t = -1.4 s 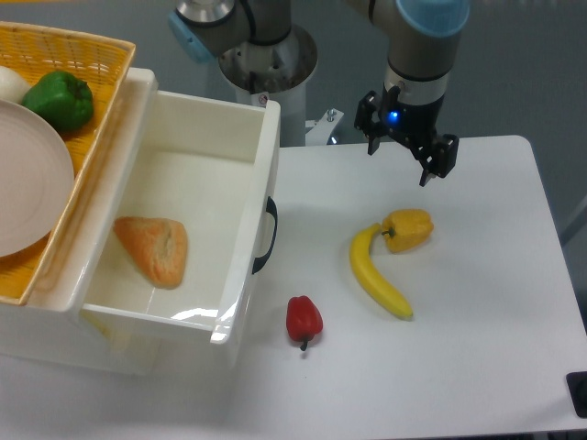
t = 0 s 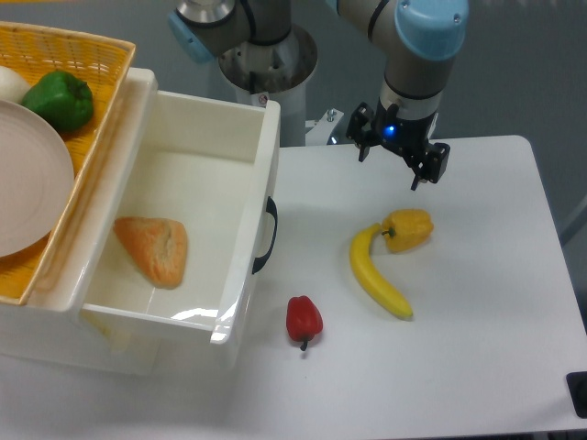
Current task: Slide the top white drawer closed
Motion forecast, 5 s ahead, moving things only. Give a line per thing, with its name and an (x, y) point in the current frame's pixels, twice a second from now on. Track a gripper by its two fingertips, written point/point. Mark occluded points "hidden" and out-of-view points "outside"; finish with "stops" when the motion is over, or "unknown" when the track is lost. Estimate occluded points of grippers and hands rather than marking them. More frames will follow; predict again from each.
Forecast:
white drawer with black handle: (183, 218) (183, 218) (183, 218) (183, 218) (183, 218) (183, 218) (181, 219) (180, 220) (173, 219) (160, 217) (144, 213)
triangular golden bread: (154, 249) (154, 249) (154, 249) (154, 249) (154, 249) (153, 249) (152, 249) (151, 249) (144, 249) (131, 247) (115, 245)
gripper: (409, 184)/(361, 157) (416, 185)/(364, 165) (400, 204)/(347, 191) (369, 241)/(320, 229) (352, 264)/(303, 250) (343, 268)/(296, 254) (331, 272)/(284, 257) (328, 272)/(281, 257) (319, 273)/(272, 258) (305, 275)/(257, 257) (286, 275)/(239, 255)

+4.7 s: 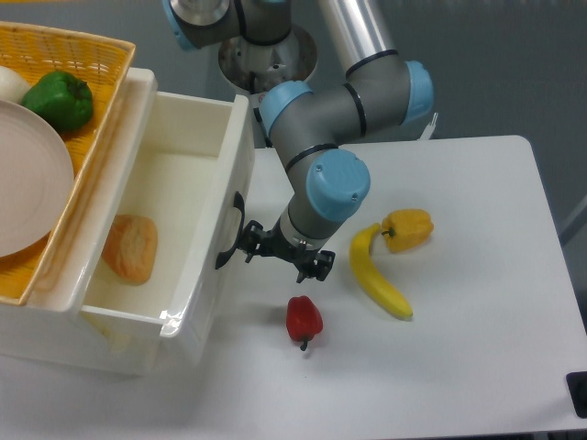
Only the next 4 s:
white drawer with black handle: (154, 215) (137, 212) (119, 208) (102, 205) (94, 203) (92, 203) stops
triangular golden bread: (125, 247) (106, 243) hidden hidden hidden hidden hidden hidden hidden
gripper: (297, 275)/(249, 256) (277, 276)/(230, 255) (257, 276)/(211, 252) (240, 272)/(194, 247) (231, 273)/(186, 247) (229, 273)/(184, 247) (225, 274)/(179, 248) (229, 274)/(182, 248) (278, 282)/(228, 257)

